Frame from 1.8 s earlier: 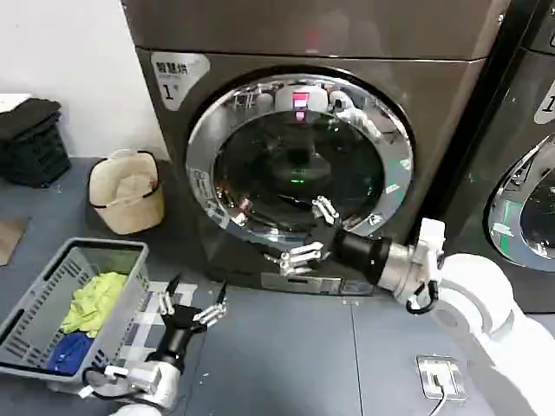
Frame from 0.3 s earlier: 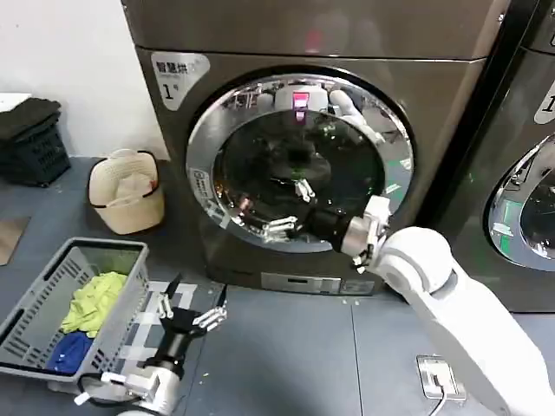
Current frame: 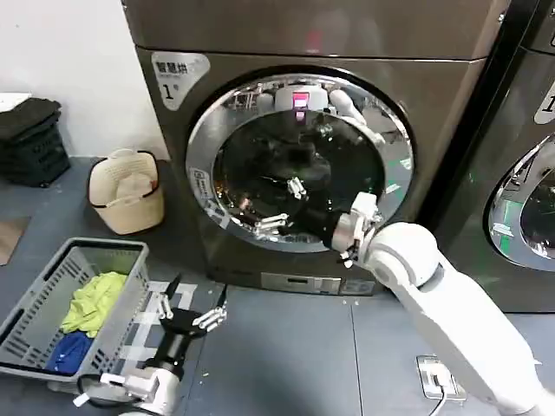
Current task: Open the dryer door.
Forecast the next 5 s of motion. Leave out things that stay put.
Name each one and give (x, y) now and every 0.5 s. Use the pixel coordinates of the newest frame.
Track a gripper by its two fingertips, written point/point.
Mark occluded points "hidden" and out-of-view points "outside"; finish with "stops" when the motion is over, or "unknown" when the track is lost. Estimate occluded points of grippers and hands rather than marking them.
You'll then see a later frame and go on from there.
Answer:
robot's right gripper: (220, 206)/(245, 178) (214, 206)/(238, 179) (215, 205)/(239, 181) (216, 206)/(239, 183) (216, 207)/(239, 185) (207, 209)/(229, 186) (199, 209)/(222, 187) (191, 209)/(214, 187) (186, 209)/(209, 187) (182, 209)/(205, 187) (180, 210)/(202, 188)

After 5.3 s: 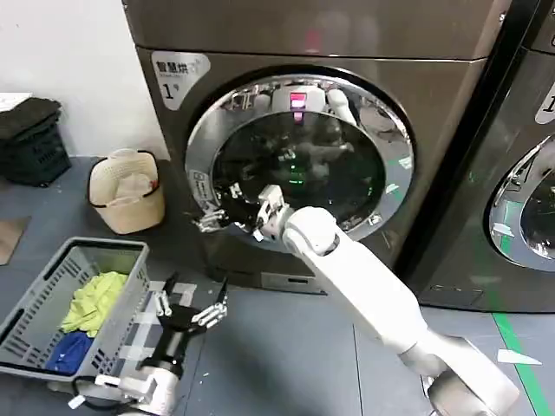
round glass dryer door with chrome rim: (299, 163) (297, 168) (295, 172) (294, 177) (294, 192) (295, 203) (297, 214) (298, 225) (306, 239) (319, 248) (327, 250)
robot's left gripper: (191, 269)/(228, 277) (190, 268)/(227, 276) (169, 263)/(207, 269) (117, 260)/(159, 263) (94, 245)/(137, 248) (106, 225)/(146, 231) (134, 211)/(170, 221) (159, 205)/(192, 218) (190, 202)/(220, 220) (236, 221)/(260, 248) (258, 238)/(277, 270)
robot's right gripper: (175, 214)/(197, 191) (170, 226)/(191, 200) (171, 239)/(191, 211) (173, 253)/(193, 220) (166, 292)/(184, 250) (171, 320)/(187, 272) (179, 347)/(190, 293) (193, 384)/(198, 322) outside/(214, 357) outside/(236, 373) outside/(260, 377)

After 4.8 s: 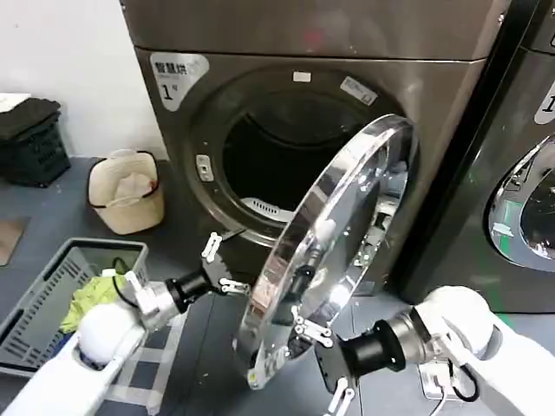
round glass dryer door with chrome rim: (327, 250) (327, 250) (336, 257) (363, 269) (404, 275) (448, 280) (484, 281) (498, 271) (505, 260) (507, 249) (507, 243)
robot's left gripper: (252, 237)/(273, 268) (268, 242)/(286, 275) (290, 255)/(307, 292) (313, 268)/(328, 308) (339, 274)/(354, 316) (377, 281)/(391, 325) (417, 291)/(430, 337) (449, 287)/(464, 332) (465, 282)/(481, 326) (479, 274)/(495, 317) (492, 267)/(510, 311)
robot's right gripper: outside/(247, 375) (287, 412)/(278, 344) (325, 396)/(316, 329) (365, 384)/(357, 323) (429, 388)/(432, 330) (544, 391)/outside outside outside stops

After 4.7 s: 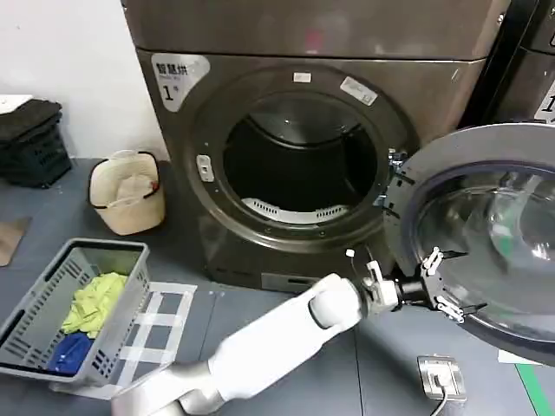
robot's left gripper: (485, 272)/(501, 316) (500, 264)/(520, 308) (495, 266)/(523, 312) (404, 247)/(433, 286) (285, 233)/(310, 260) (214, 231)/(241, 246) (157, 228)/(187, 234) (103, 256)/(136, 251) (69, 286)/(104, 275) (46, 287)/(81, 271) (11, 293)/(46, 272)

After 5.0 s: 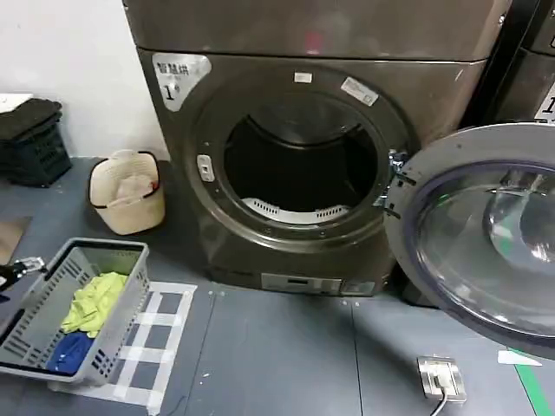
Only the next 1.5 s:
robot's left gripper: (11, 293)/(46, 272) (1, 312)/(35, 289) (11, 315)/(44, 293) (9, 318)/(43, 295)

